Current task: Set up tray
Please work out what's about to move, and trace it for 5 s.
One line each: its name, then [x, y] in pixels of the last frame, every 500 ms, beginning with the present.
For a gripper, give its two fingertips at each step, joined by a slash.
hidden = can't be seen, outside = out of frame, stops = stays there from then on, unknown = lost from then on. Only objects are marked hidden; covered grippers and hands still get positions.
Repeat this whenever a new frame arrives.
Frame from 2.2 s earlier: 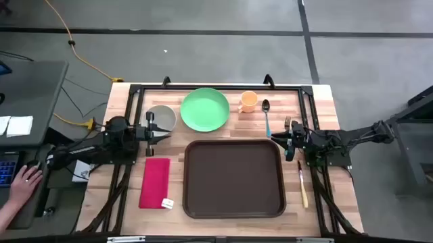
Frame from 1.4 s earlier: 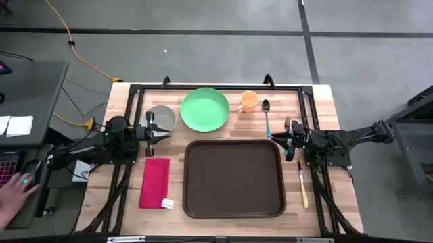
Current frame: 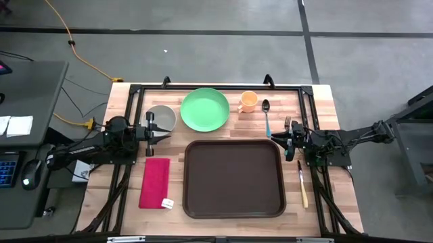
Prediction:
robot's right gripper: [271, 138]/[271, 136] [271, 138]/[271, 136] [271, 138]/[271, 136] [271, 138]/[271, 136] [271, 134]/[272, 132] [274, 127]/[274, 125] [276, 122]/[277, 120] [282, 112]/[283, 110] [274, 105]/[276, 103] [265, 100]/[266, 97] [264, 99]/[266, 96]

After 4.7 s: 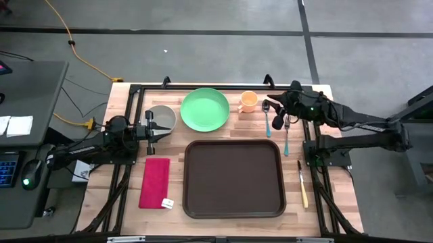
robot's right gripper: [265, 100]/[266, 97] [263, 97]/[265, 95] [262, 95]/[264, 94] [261, 89]/[264, 87] [255, 88]/[257, 86] [255, 89]/[257, 88] [254, 94]/[256, 92] [254, 94]/[256, 93] [254, 94]/[256, 93] [254, 98]/[256, 97] [254, 98]/[256, 97]

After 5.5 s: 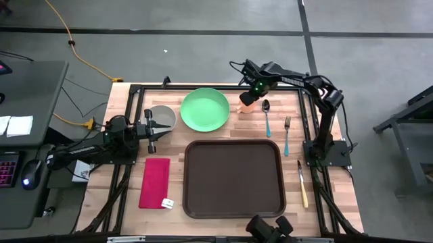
orange cup: [248, 103] [247, 103] [247, 104] [247, 106] [248, 106] [250, 107] [249, 113] [244, 117] [237, 120] [228, 122] [220, 128]
robot's right gripper: [253, 100]/[255, 98] [253, 100]/[255, 98] [253, 99]/[253, 99] [252, 100]/[252, 100] [252, 102]/[252, 102] [254, 101]/[254, 101] [255, 107]/[255, 107] [252, 112]/[252, 112] [243, 115]/[243, 115] [235, 119]/[235, 119] [230, 125]/[230, 125]

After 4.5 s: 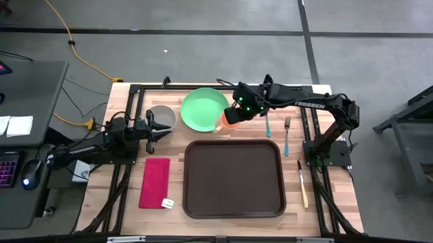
orange cup: [228, 122] [220, 128] [214, 132] [213, 133] [212, 134] [212, 135] [213, 137] [216, 138] [217, 136] [215, 132] [214, 128]
robot's left gripper: [171, 128]/[171, 133] [171, 131]/[171, 135] [170, 131]/[169, 135] [170, 132]/[169, 137] [170, 132]/[169, 137] [173, 131]/[173, 136] [185, 136]/[184, 141] [199, 142]/[198, 147] [200, 140]/[199, 145] [200, 137]/[199, 142] [199, 135]/[199, 140]
robot's right gripper: [235, 119]/[235, 119] [230, 125]/[230, 125] [224, 128]/[224, 128] [218, 134]/[218, 134] [219, 133]/[219, 133] [223, 132]/[223, 132] [224, 133]/[224, 133] [226, 134]/[226, 134] [226, 130]/[226, 130] [225, 127]/[225, 127] [223, 126]/[223, 126]

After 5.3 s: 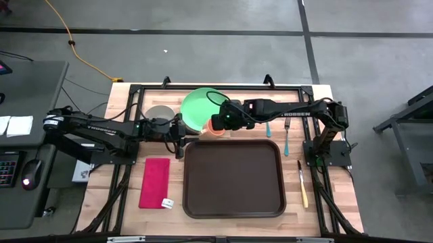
orange cup: [214, 128] [215, 129] [214, 128] [212, 128] [209, 129] [208, 130] [208, 130] [207, 131] [207, 131] stops
robot's right gripper: [223, 126]/[223, 126] [225, 127]/[225, 127] [223, 126]/[223, 126] [221, 125]/[221, 125] [217, 130]/[217, 130] [216, 130]/[216, 130] [216, 131]/[216, 131] [216, 132]/[216, 132] [214, 133]/[216, 133] stops

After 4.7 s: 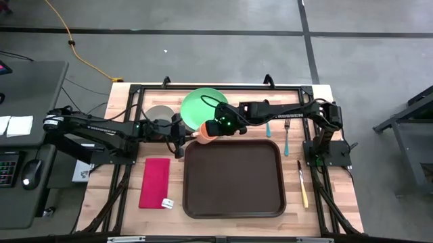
orange cup: [206, 133] [205, 135] [205, 140] [204, 145] [204, 150] [203, 148] [202, 148] [202, 147] [199, 145] stops
robot's left gripper: [195, 134]/[196, 137] [196, 135]/[196, 138] [196, 141]/[196, 144] [193, 148]/[194, 151] [193, 152]/[194, 156] [197, 153]/[198, 156] [197, 152]/[197, 155] [199, 154]/[200, 157] [203, 156]/[203, 158] stops
robot's right gripper: [214, 134]/[217, 134] [216, 137]/[219, 137] [224, 130]/[227, 130] stops

